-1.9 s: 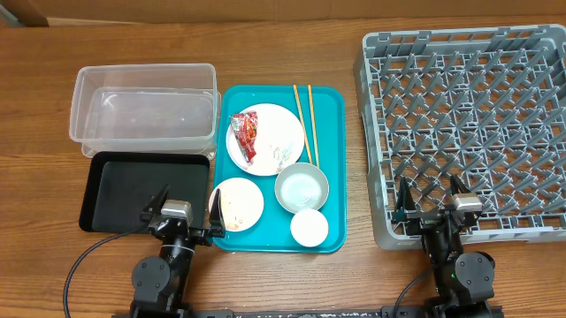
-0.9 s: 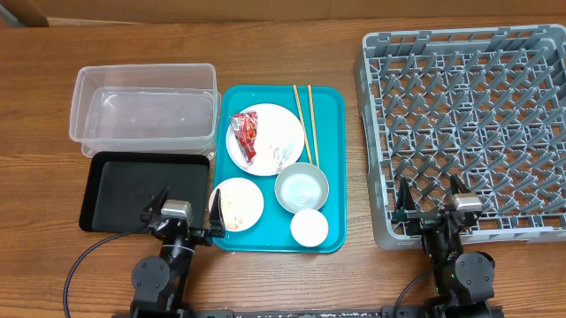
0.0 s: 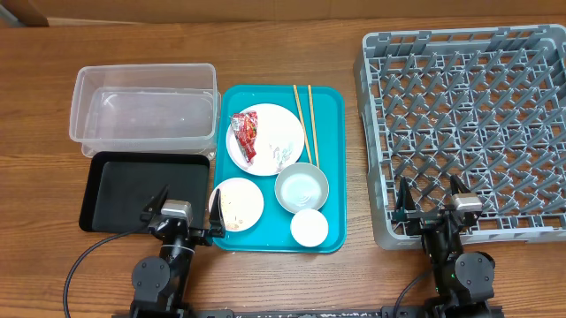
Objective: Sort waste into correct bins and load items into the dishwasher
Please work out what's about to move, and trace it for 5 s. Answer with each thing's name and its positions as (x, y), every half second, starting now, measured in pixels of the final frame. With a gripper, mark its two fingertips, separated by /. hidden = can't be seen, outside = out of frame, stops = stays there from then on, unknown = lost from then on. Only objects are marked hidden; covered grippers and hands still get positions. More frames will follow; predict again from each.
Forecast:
white cup: (309, 228) (309, 228) (309, 228) (309, 228) (309, 228) (309, 228) (309, 228) (309, 229) (309, 230) (309, 179) (321, 194)
robot's left gripper: (171, 185)/(217, 191) (171, 185)/(217, 191) (171, 185)/(217, 191) (187, 186)/(227, 193) (192, 187)/(230, 194) (206, 192)/(244, 207) (220, 168)/(258, 168) (270, 212)/(302, 223) (291, 229)/(292, 229) (288, 178)/(288, 178) (307, 187)/(307, 187)
robot's right gripper: (403, 178)/(452, 176) (403, 178)/(452, 176) (403, 178)/(452, 176) (394, 182)/(441, 174) (388, 185)/(433, 174) (386, 192)/(429, 178) (384, 174)/(428, 165) (384, 165)/(426, 166) (388, 170)/(430, 176) (371, 166)/(409, 159) (322, 215)/(335, 170)

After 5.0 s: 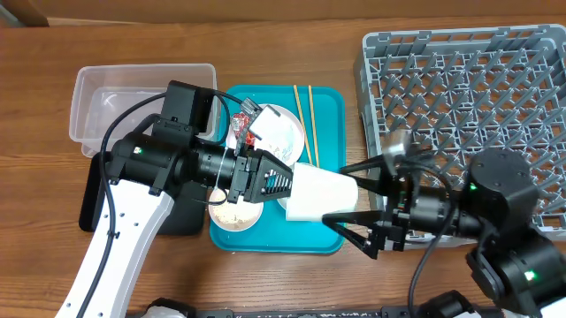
white cup: (321, 194) (323, 199) (326, 193) (346, 182) (412, 176) (408, 215) stops
pale pink bowl: (236, 204) (236, 204) (236, 204) (236, 204) (236, 204) (236, 204) (236, 204) hidden (234, 210) (205, 201) (187, 185)
white rice: (235, 207) (235, 207) (235, 207) (235, 207) (235, 207) (235, 207) hidden hidden hidden (180, 201) (175, 202)
robot's left gripper: (307, 187)/(307, 187) (310, 192)/(310, 192) (313, 186)/(313, 186) (301, 175)/(311, 183) (264, 169)/(288, 173) (261, 177)/(285, 179) (257, 200)/(278, 201) (251, 211)/(266, 211) (257, 215)/(257, 215) (222, 188)/(222, 188) (186, 173)/(186, 173)
robot's right gripper: (322, 215)/(335, 170) (314, 210)/(321, 174) (314, 213)/(321, 176) (327, 193)/(341, 169) (407, 180)/(437, 189) (397, 204)/(438, 217) (382, 142)/(423, 151) (366, 155)/(408, 157) stops

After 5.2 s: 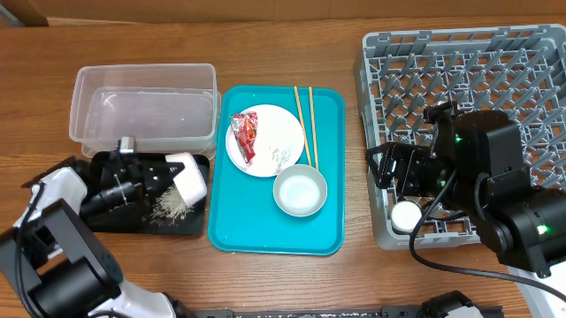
pale pink bowl: (187, 178) (175, 171) (172, 174) (172, 171) (187, 165) (219, 173) (229, 187) (236, 203) (241, 216) stops
white rice: (172, 203) (170, 200) (170, 200) (170, 200) (170, 200) hidden hidden (168, 190) stops
robot's left gripper: (182, 165)/(182, 165) (171, 161)/(171, 161) (167, 160)/(167, 160) (179, 162)/(179, 162) (199, 157)/(199, 157) (248, 170)/(248, 170) (257, 182)/(258, 182) (263, 208)/(263, 208) (257, 150)/(295, 151) (277, 149)/(287, 150) (208, 96)/(208, 96)

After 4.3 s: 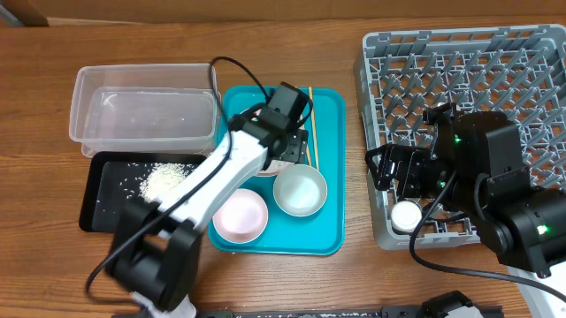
red wrapper: hidden hidden hidden (245, 134) (245, 134) hidden (156, 131) (149, 130) (144, 130) stops
robot's left gripper: (265, 142)/(297, 146) (262, 131)/(262, 131) (165, 106)/(190, 100) (236, 133)/(265, 133) (250, 158)/(250, 158) (203, 97)/(203, 97) (190, 115)/(209, 109) (238, 139)/(258, 141) (249, 184)/(268, 186) (245, 204)/(262, 206) (171, 195)/(213, 184)
robot's right gripper: (367, 157)/(413, 158) (367, 158)/(413, 159) (367, 158)/(413, 159) (367, 158)/(413, 160) (368, 161)/(414, 163) (368, 161)/(414, 163) (367, 159)/(413, 160) (367, 159)/(414, 160) (370, 159)/(417, 161) (370, 158)/(418, 161) (351, 168)/(393, 166)

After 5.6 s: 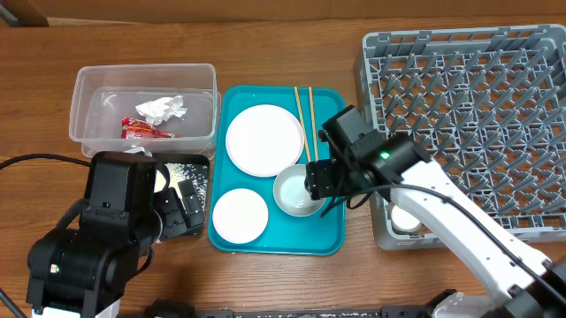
robot's left gripper: (140, 216)/(193, 196) (140, 216)/(193, 196) (140, 215)/(193, 196) (140, 215)/(193, 196) (136, 220)/(190, 200) (113, 192)/(165, 173) (153, 190)/(200, 186) (164, 192)/(208, 189) stops
robot's right gripper: (308, 186)/(338, 181) (306, 181)/(337, 176) (349, 138)/(401, 137) (385, 124)/(434, 134) (383, 125)/(432, 135) (383, 125)/(432, 135) (383, 125)/(432, 135) (383, 125)/(432, 135) (382, 125)/(431, 135) (324, 161)/(366, 158) (309, 188)/(337, 183)

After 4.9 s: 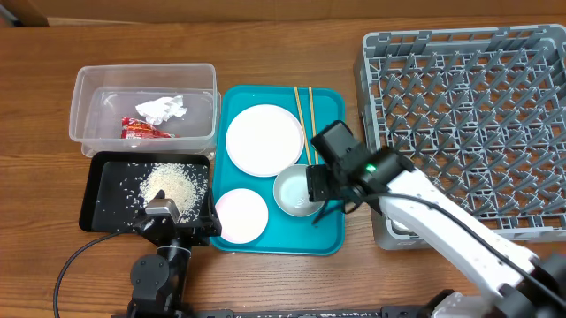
pale pink bowl: (241, 216) (241, 216) (241, 216) (241, 216) (241, 216) (241, 216) (241, 216) (241, 216) (241, 216) (282, 196) (456, 92)
light grey bowl: (300, 190) (299, 196) (369, 140) (431, 107) (482, 110) (475, 119) (457, 138) (447, 149) (442, 150) stops
robot's right gripper: (311, 185)/(340, 181) (326, 197)/(327, 196) (368, 148)/(368, 148) (494, 117)/(494, 117) (507, 129)/(507, 129) (482, 130)/(482, 130) (446, 144)/(466, 144) (305, 154)/(331, 149) (260, 216)/(281, 212) (293, 208)/(293, 208) (489, 104)/(489, 105)

